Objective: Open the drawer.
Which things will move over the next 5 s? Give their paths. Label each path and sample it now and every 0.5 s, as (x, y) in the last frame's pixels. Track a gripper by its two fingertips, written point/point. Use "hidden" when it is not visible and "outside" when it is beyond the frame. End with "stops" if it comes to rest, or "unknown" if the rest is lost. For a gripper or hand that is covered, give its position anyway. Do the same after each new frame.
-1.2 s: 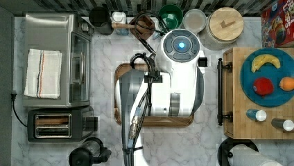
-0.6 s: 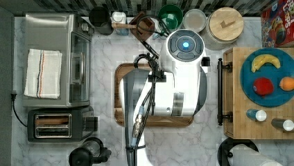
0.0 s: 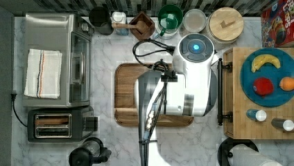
wooden drawer with black handle: (253, 93) (253, 93) (253, 93) (253, 93) (253, 93) (253, 93) (253, 93) (253, 93) (253, 93) (242, 93) (220, 93)
gripper: (195, 83)/(171, 80) (211, 84)/(189, 82) (231, 87)/(208, 86) (242, 91)/(220, 88) (237, 94)/(215, 92) (233, 93)/(212, 91) (226, 95)/(207, 92) (226, 95)/(206, 92) (225, 95)/(206, 92) (218, 92)/(199, 89) (188, 89)/(169, 88)

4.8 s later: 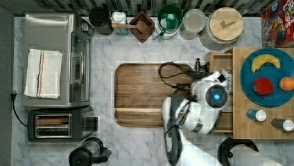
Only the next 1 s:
wooden drawer with black handle: (232, 93) (208, 93) (207, 93)
gripper: (201, 89)/(183, 86) (175, 88)/(157, 89) (175, 90)/(156, 90)

